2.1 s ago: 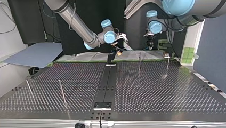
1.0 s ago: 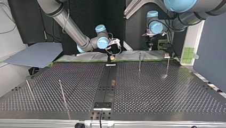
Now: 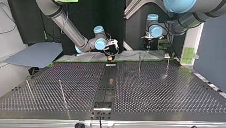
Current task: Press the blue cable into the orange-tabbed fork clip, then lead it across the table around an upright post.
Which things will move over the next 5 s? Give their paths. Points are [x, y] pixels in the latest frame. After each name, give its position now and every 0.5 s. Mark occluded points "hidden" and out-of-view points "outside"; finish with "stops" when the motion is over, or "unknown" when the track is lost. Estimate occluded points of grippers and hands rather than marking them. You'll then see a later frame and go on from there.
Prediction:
blue cable: [131, 56] [131, 56] [130, 56] [129, 53] [129, 54] [129, 55] [130, 54] [130, 55] [128, 55] [126, 56] [124, 56]
robot's left gripper: [148, 53] [148, 55] [147, 54] [147, 50] [146, 50] [145, 55] [149, 59] [149, 57] [148, 60] stops
robot's right gripper: [110, 57] [109, 57] [109, 57] [109, 57] [109, 57] [108, 57] [108, 57] [107, 59] [105, 62] [99, 65] [95, 67]

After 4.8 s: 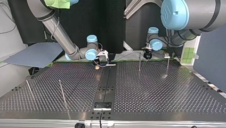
blue cable: [125, 56] [122, 55] [120, 56] [119, 57] [119, 58] [118, 59] [117, 57] [117, 59] [117, 62] stops
robot's left gripper: [147, 61] [150, 62] [153, 62] [154, 62] [153, 65] [152, 68] [151, 68] [151, 62] [150, 57] [147, 59] [148, 58]
robot's right gripper: [97, 66] [91, 65] [88, 66] [88, 66] [86, 67] [81, 69] [82, 68] stops

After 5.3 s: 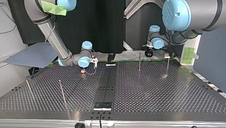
blue cable: [117, 63] [116, 65] [115, 67] [113, 70] [109, 74] [103, 78] [97, 80] [95, 80] [93, 81] [91, 81] [89, 82]
robot's right gripper: [84, 70] [84, 73] [87, 71] [81, 81] [75, 89] [55, 99] [48, 98] [48, 93] [54, 83] [58, 76] [61, 69]

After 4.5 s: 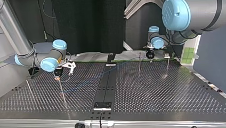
blue cable: [91, 81] [89, 82] [88, 79] [86, 77] [85, 76] [83, 74] [83, 73] stops
robot's left gripper: [150, 61] [151, 61] [151, 61] [151, 61] [151, 61] [150, 61] [150, 60] [150, 59] [147, 53] stops
robot's right gripper: [58, 76] [61, 69] [62, 64] [66, 60] [67, 55] [67, 52] stops

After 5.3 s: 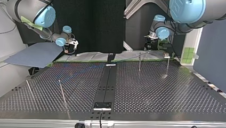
robot's left gripper: [147, 52] [144, 48] [142, 50] [144, 50] [145, 50] [139, 49] [134, 52] [127, 57] [115, 60] [101, 58] [92, 55]

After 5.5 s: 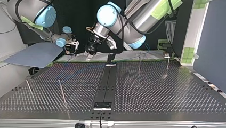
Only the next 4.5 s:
robot's left gripper: [87, 58] [82, 63] [77, 67] [74, 75] [76, 86] [81, 93] [76, 84] [73, 80] [82, 75] [83, 73]

